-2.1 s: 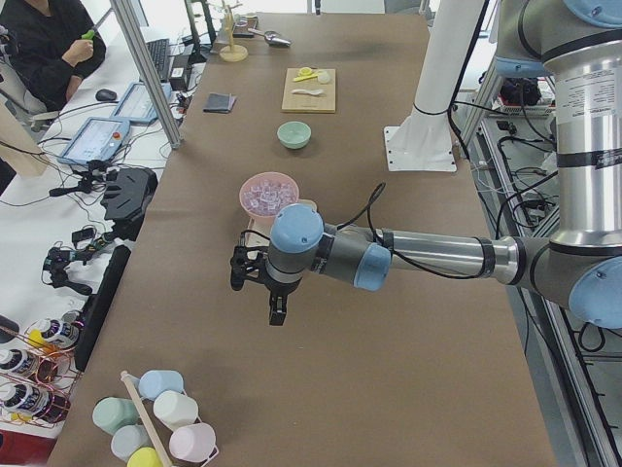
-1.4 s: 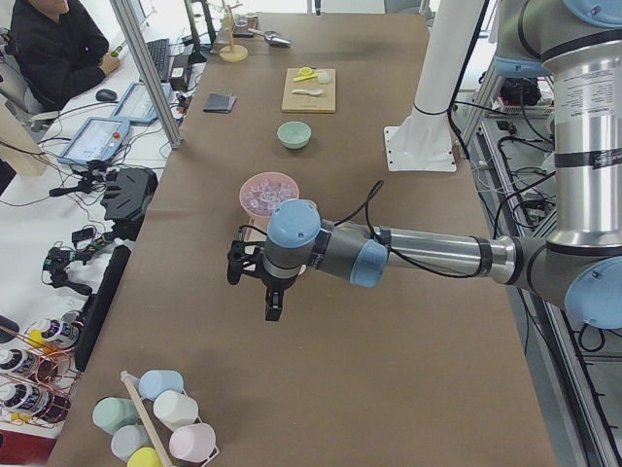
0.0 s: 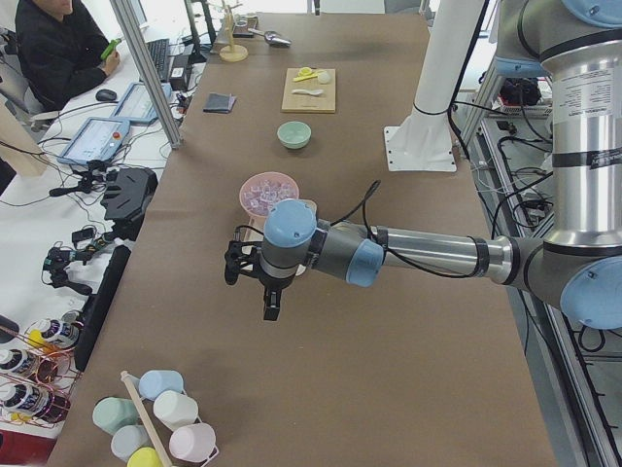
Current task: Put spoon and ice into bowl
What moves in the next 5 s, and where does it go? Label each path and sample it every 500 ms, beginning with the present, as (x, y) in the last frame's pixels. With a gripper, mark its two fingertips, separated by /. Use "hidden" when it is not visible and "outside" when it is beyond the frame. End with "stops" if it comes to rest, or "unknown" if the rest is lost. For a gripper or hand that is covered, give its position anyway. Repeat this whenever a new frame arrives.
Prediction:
robot's left gripper: (268, 313)/(271, 278) (269, 313)/(272, 277) (267, 307)/(271, 273) (258, 293)/(264, 260) (243, 251)/(257, 222) (237, 212)/(255, 189) (244, 186)/(256, 161) (257, 183)/(270, 162) (257, 190)/(269, 171) (256, 197)/(264, 183) (258, 198)/(265, 187)
robot's right gripper: (320, 17)/(320, 11) (320, 17)/(320, 11) (320, 17)/(320, 10) (319, 17)/(320, 10) (319, 17)/(319, 10) (314, 16)/(314, 10) (308, 16)/(307, 11) (303, 20)/(301, 14) (298, 20)/(298, 15) stops

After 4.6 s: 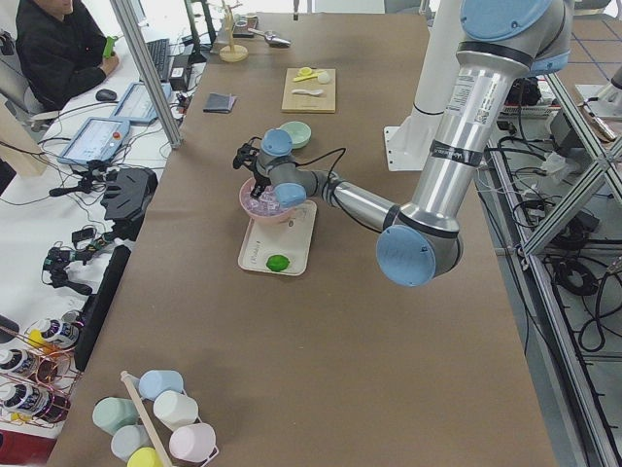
clear ice cube: (266, 199) (266, 199) (266, 199) (266, 199) (266, 199) (266, 199) (266, 199) (265, 194) (262, 179) (259, 163) (259, 150)
robot's left gripper: (256, 197)/(264, 185) (259, 198)/(266, 187) (263, 200)/(268, 191) (265, 201)/(269, 193) (266, 202)/(272, 194) (268, 202)/(271, 197) (270, 194)/(273, 189) (265, 191)/(269, 186) (255, 178)/(258, 173) (252, 156)/(254, 150) (259, 143)/(260, 137)
robot's right gripper: (297, 22)/(298, 17) (297, 22)/(298, 17) (297, 22)/(298, 17) (297, 22)/(298, 17) (297, 22)/(298, 17) (297, 22)/(298, 17) (297, 22)/(298, 17) (296, 24)/(297, 19) (294, 39)/(295, 33) (299, 63)/(301, 56) (305, 83)/(306, 73)

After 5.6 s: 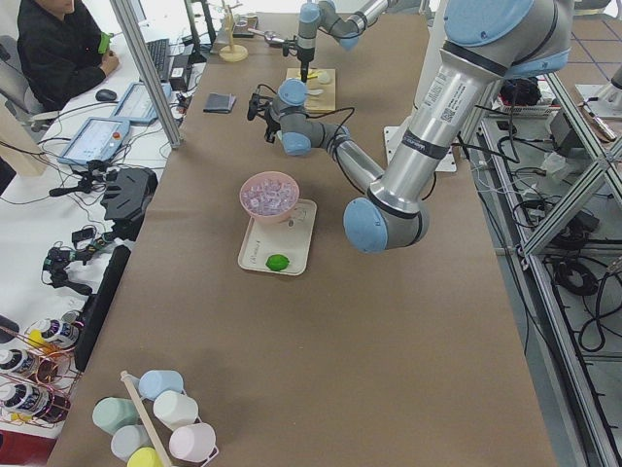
robot's left gripper: (268, 137)/(269, 132) (276, 138)/(277, 133) (278, 139)/(279, 134) (278, 140)/(280, 134) (278, 139)/(280, 134) (285, 136)/(286, 131) (294, 126)/(295, 122) (287, 127)/(289, 123) (282, 132)/(287, 116) (262, 137)/(273, 118) (241, 175)/(258, 154)
robot's right gripper: (304, 90)/(304, 80) (302, 92)/(302, 83) (301, 93)/(302, 85) (302, 94)/(302, 89) (302, 95)/(302, 93) (298, 92)/(298, 90) (293, 88)/(293, 87) (292, 90)/(292, 89) (292, 99)/(292, 97) (283, 111)/(283, 110) (279, 122)/(280, 120)

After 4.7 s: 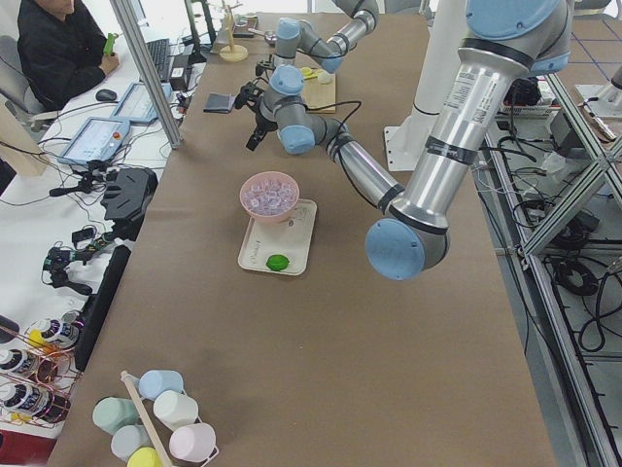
robot's left gripper: (251, 149)/(265, 130) (236, 187)/(254, 165) (232, 197)/(250, 174) (229, 224)/(250, 201) (232, 272)/(251, 246) (251, 318)/(266, 288) (258, 326)/(268, 293) (273, 327)/(278, 293) (278, 333)/(283, 298) (276, 331)/(281, 297) (275, 328)/(281, 294)
robot's right gripper: (278, 116)/(279, 114) (282, 126)/(283, 124) (281, 127)/(283, 123) (278, 101)/(280, 93) (289, 54)/(288, 47) (293, 35)/(292, 25) (301, 21)/(300, 14) (309, 16)/(310, 10) stops

